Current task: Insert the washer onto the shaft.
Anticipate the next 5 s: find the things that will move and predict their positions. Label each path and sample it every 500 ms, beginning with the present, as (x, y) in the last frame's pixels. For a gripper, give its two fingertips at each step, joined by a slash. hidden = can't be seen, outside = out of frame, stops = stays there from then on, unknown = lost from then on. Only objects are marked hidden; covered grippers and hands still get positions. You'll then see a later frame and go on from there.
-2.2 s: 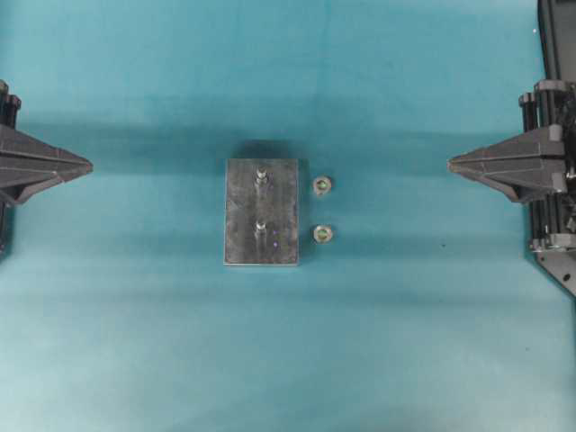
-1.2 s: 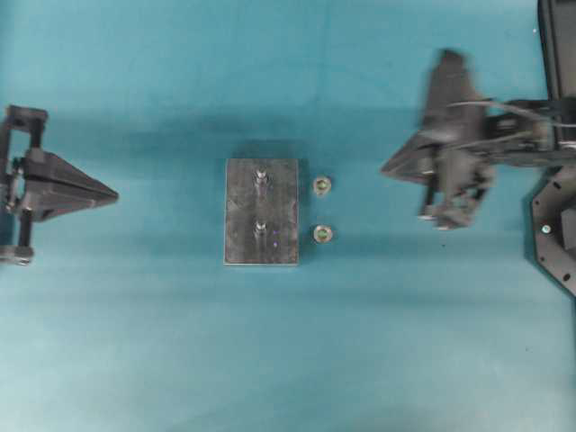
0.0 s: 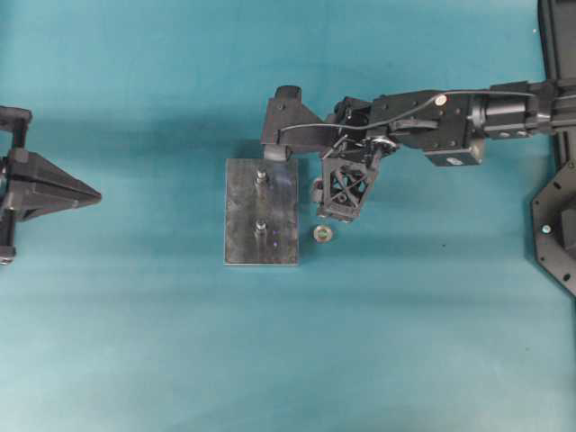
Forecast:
silver metal washer: (322, 185) (322, 185) hidden hidden hidden hidden hidden hidden hidden hidden (261, 179)
robot's right gripper: (324, 197)/(332, 153) (320, 198)/(328, 155) (320, 198)/(328, 158) (322, 194)/(327, 167) (319, 188)/(322, 171) (289, 167)/(292, 148) (271, 169)/(273, 150) (262, 173)/(263, 154) (266, 175)/(267, 156) (268, 186)/(272, 139) (271, 186)/(276, 137)

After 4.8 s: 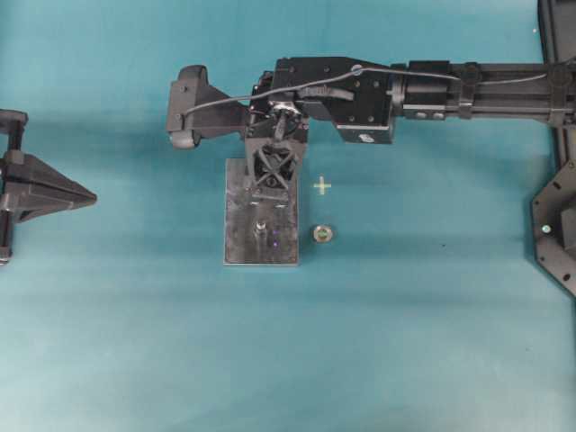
robot's right gripper: (266, 185)/(271, 136) (301, 191)/(307, 141) (329, 256)/(335, 208) (319, 254)/(327, 208) (323, 247)/(331, 202) (320, 255)/(327, 212) (322, 243)/(325, 221) (323, 238)/(326, 219) (278, 220)/(280, 200) (260, 228)/(261, 207) (263, 230)/(263, 210)

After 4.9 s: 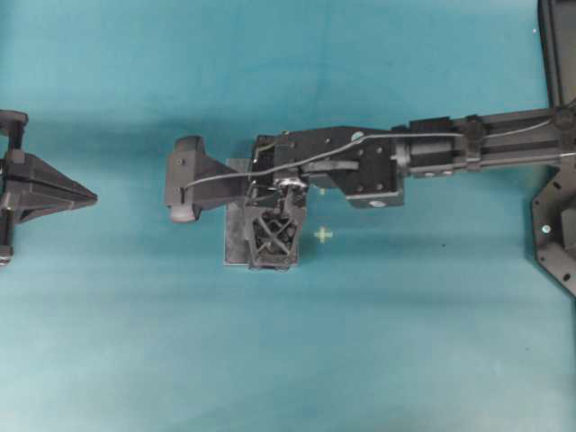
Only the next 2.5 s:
robot's right gripper: (261, 229)/(262, 209) (263, 247)/(266, 198) (262, 255)/(264, 211) (262, 220)/(266, 175) (273, 257)/(273, 210) (304, 237)/(304, 201)

